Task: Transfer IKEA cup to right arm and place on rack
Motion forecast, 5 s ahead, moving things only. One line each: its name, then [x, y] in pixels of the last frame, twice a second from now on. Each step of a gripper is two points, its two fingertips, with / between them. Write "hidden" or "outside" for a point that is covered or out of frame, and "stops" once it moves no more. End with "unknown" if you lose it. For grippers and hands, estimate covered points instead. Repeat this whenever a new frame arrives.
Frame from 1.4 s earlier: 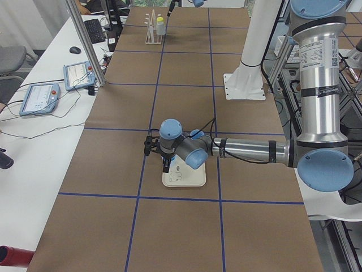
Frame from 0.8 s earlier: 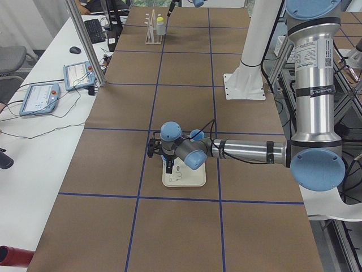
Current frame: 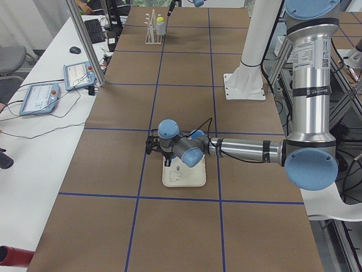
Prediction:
light blue cup: [169, 156] hidden hidden hidden hidden hidden [178, 31] [182, 29] [184, 29] stops
robot's left gripper: [169, 161]/[169, 160] [161, 149]/[161, 148] [155, 111]/[155, 110] [161, 76]/[161, 76] [172, 49]/[172, 48] [176, 39]/[176, 38] [181, 37]/[181, 37] [186, 36]/[186, 36] [189, 35]/[189, 34] [190, 34]/[190, 34] [190, 38]/[186, 30]
robot's right gripper: [170, 17]/[170, 14] [170, 16]/[170, 14] [170, 16]/[171, 15] [174, 15]/[175, 18] [177, 18]/[179, 24] [175, 13]/[180, 24] [179, 16]/[185, 28] [180, 17]/[186, 30] [180, 19]/[187, 32] [181, 21]/[187, 33] [182, 22]/[187, 32]

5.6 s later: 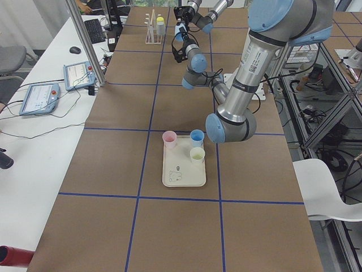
light blue cup: [180, 32] [175, 24] [170, 16] [164, 8] [162, 9] [160, 10] [160, 11] [160, 13] [160, 17] stops
robot's left gripper: [185, 42]/[179, 29] [181, 49]/[176, 36] [180, 52]/[175, 39] [178, 55]/[174, 42] [178, 57]/[174, 44] [178, 58]/[174, 45] [178, 58]/[174, 45] [172, 66]/[171, 52] [156, 88]/[158, 73] [136, 107]/[140, 93] [140, 127]/[147, 114]
robot's right gripper: [176, 29]/[178, 37] [166, 28]/[167, 32] [163, 11]/[163, 10] [165, 7]/[164, 4] [163, 9]/[163, 5] [161, 9]/[160, 6] [161, 11]/[161, 7] [161, 12]/[161, 8] [163, 12]/[162, 8] [164, 11]/[165, 8] [166, 10]/[167, 8]

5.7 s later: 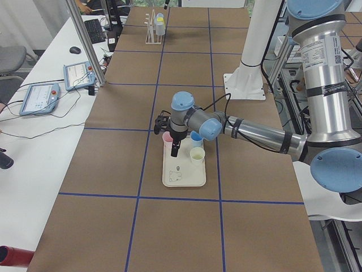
pale yellow cup: [197, 156] [197, 156] [197, 156] [197, 156] hidden hidden hidden [173, 40] [177, 37] [182, 33] [186, 30]
robot's left gripper: [174, 156]/[178, 141] [190, 158]/[193, 144] [195, 165]/[198, 150] [197, 165]/[199, 158] [195, 153]/[195, 152] [175, 128]/[175, 127] [166, 81]/[166, 80] [176, 50]/[176, 50] [179, 44]/[178, 43] [186, 38]/[186, 38] [191, 36]/[191, 36]
robot's right gripper: [167, 10]/[167, 8] [167, 10]/[168, 9] [167, 10]/[168, 9] [168, 10]/[168, 8] [168, 10]/[168, 8] [168, 13]/[169, 12] [169, 17]/[172, 20] [171, 24]/[175, 31] [175, 22]/[181, 32] [178, 23]/[184, 34] [179, 24]/[186, 36]

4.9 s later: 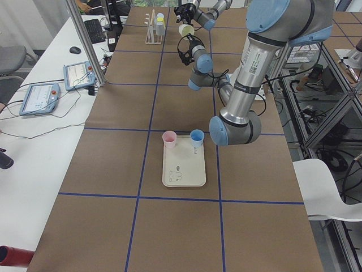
pale yellow cup: [186, 31] [186, 30] [182, 32] [178, 34] [171, 32] [159, 23] [147, 14] [142, 12] [143, 14] [143, 16] [145, 20]
robot's left gripper: [190, 37]/[190, 36] [191, 36]/[191, 36] [190, 41]/[185, 33] [190, 43]/[183, 32] [180, 57]/[177, 43] [169, 78]/[169, 63] [162, 92]/[164, 78] [159, 98]/[161, 83] stops
robot's right gripper: [179, 23]/[185, 35] [180, 25]/[187, 37] [181, 27]/[185, 35] [180, 27]/[184, 35] [167, 32]/[171, 39] [150, 25]/[153, 28] [143, 13]/[145, 10] [145, 10]/[147, 6] [145, 14]/[147, 10] [144, 16]/[146, 12] [146, 19]/[148, 15]

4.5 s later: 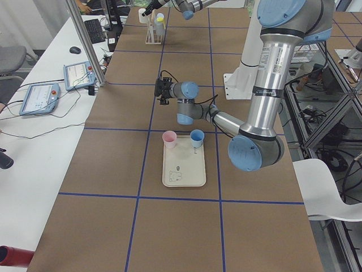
pale yellow cup: [143, 16] [144, 19] [146, 26] stops
pink cup: [169, 139] [169, 139] [169, 139] [169, 139] [169, 139] [169, 139] [172, 138] hidden hidden [162, 46] [164, 42]
robot's left gripper: [159, 99]/[161, 84] [159, 99]/[161, 84] [156, 103]/[159, 88] [153, 126]/[158, 112] [161, 146]/[166, 133] [169, 150]/[172, 141] [173, 144]/[173, 143] [162, 124]/[163, 123] [156, 90]/[156, 90] [164, 63]/[163, 62] [166, 48]/[166, 48]
robot's right gripper: [144, 16]/[146, 12] [146, 19]/[148, 15] [148, 21]/[150, 15] [150, 19]/[152, 14] [153, 19]/[155, 14] [154, 19]/[156, 14] [155, 19]/[156, 15] [155, 20]/[157, 16] [160, 24]/[162, 23] [170, 27]/[172, 31] [177, 25]/[181, 33]

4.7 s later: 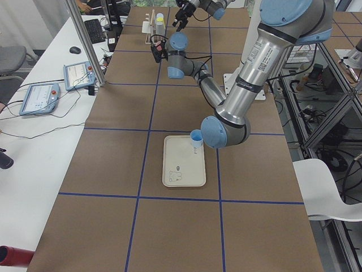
pink cup: [162, 46] [165, 37] [167, 29] [170, 28] [173, 26] [176, 25] [176, 25] [176, 25] [172, 25] [161, 23] [151, 21]
robot's left gripper: [165, 56]/[165, 55] [168, 42]/[167, 42] [171, 35]/[171, 34] [175, 33]/[175, 33] [179, 32]/[178, 32] [180, 31]/[180, 30] [181, 31]/[180, 30] [182, 32]/[180, 29] [185, 38]/[178, 27] [182, 51]/[176, 38] [172, 74]/[169, 60]
robot's right gripper: [174, 27]/[177, 32] [178, 24]/[183, 33] [177, 19]/[184, 31] [177, 18]/[184, 30] [176, 17]/[183, 30] [175, 16]/[183, 30] [175, 17]/[182, 30] [175, 19]/[180, 29] [174, 18]/[179, 28] [164, 22]/[168, 29] [152, 22]/[155, 24]

